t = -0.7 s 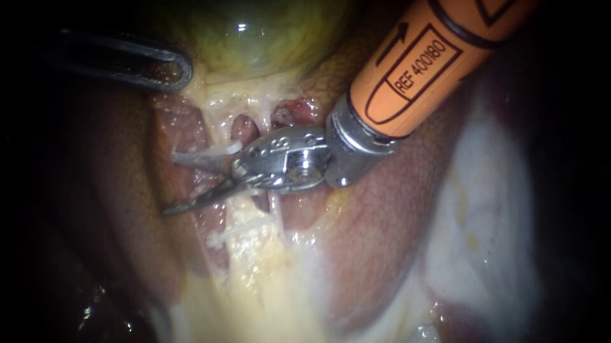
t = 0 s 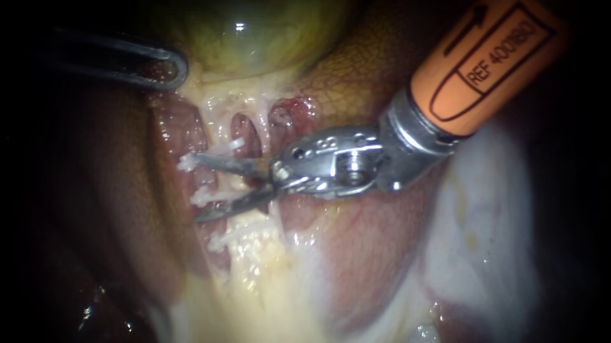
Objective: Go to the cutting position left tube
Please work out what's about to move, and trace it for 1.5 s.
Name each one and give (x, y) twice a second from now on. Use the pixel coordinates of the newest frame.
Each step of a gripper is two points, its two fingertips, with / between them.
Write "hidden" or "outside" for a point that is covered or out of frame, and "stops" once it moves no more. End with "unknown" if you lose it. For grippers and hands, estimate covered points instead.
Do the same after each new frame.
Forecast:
right gripper: (187, 158)/(195, 221) (240, 154)/(243, 213) (231, 162)/(229, 214) (222, 170)/(215, 215)

